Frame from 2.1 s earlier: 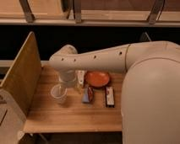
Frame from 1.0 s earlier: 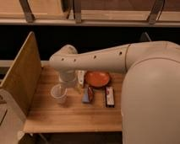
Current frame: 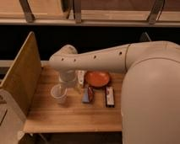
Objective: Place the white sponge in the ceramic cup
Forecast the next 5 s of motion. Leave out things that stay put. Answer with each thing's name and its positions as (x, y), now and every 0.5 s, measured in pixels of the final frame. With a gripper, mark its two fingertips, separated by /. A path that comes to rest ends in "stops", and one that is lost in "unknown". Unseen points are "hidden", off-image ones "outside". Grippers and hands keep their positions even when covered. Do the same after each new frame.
grey-white sponge: (86, 96) (86, 96) (86, 96) (86, 96) (86, 96) (86, 96) (86, 96) (86, 96) (87, 97) (93, 97) (93, 97)
dark red pepper: (90, 94) (90, 94) (90, 94) (90, 94) (90, 94) (90, 94) (90, 94) (91, 94) (91, 94) (96, 94) (96, 94)
robot's right gripper: (63, 95)/(80, 93) (68, 86)/(84, 83) (70, 84)/(86, 81) (68, 88)/(84, 86) (69, 93)/(84, 91) (71, 96)/(85, 93) (71, 96)/(85, 93) (69, 98)/(84, 95) (72, 100)/(86, 98) (77, 100)/(91, 99) (77, 100)/(92, 98)

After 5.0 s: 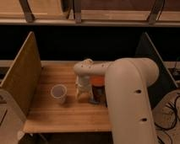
grey-white sponge: (93, 97) (93, 97) (93, 97) (93, 98) (93, 98) (93, 99) (93, 99) (93, 99) (91, 98) (88, 97) (85, 95)
dark red pepper: (96, 94) (96, 94) (96, 94) (96, 94) (96, 94) (96, 94) (96, 94) (96, 94) (95, 93) (93, 92) (91, 90)
robot's right gripper: (77, 100)/(92, 98) (79, 101)/(94, 98) (82, 101)/(96, 98) (80, 102)/(94, 100) (79, 104)/(93, 101) (84, 102)/(98, 99) (84, 103)/(98, 101) (85, 104)/(96, 103) (90, 103)/(92, 103) (88, 102)/(89, 102) (83, 99)/(84, 98)

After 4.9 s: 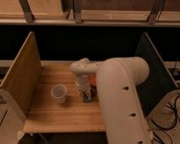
grey-white sponge: (85, 96) (82, 91) (81, 87) (78, 85) (77, 83) (73, 81) (67, 79) (65, 79) (60, 80) (57, 85) (57, 90)
dark red pepper: (92, 91) (88, 88) (86, 87) (86, 87) (87, 90) stops
robot's right gripper: (84, 99)/(85, 99) (80, 94)/(81, 94) (79, 90)/(80, 90) (70, 83)/(71, 83) (74, 84)/(75, 84) (69, 81)/(70, 81) (64, 82)/(65, 82) (64, 81)/(65, 81) (57, 81)/(58, 80) (52, 88)/(54, 88) (52, 91)/(53, 90)

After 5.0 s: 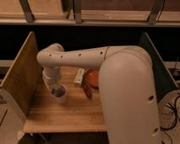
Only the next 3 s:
robot's right gripper: (52, 91)/(53, 90) (51, 91)/(53, 90) (50, 92)/(56, 89) (51, 92)/(55, 89) (51, 91)/(55, 89) (45, 94)/(60, 86) (44, 95)/(61, 85)

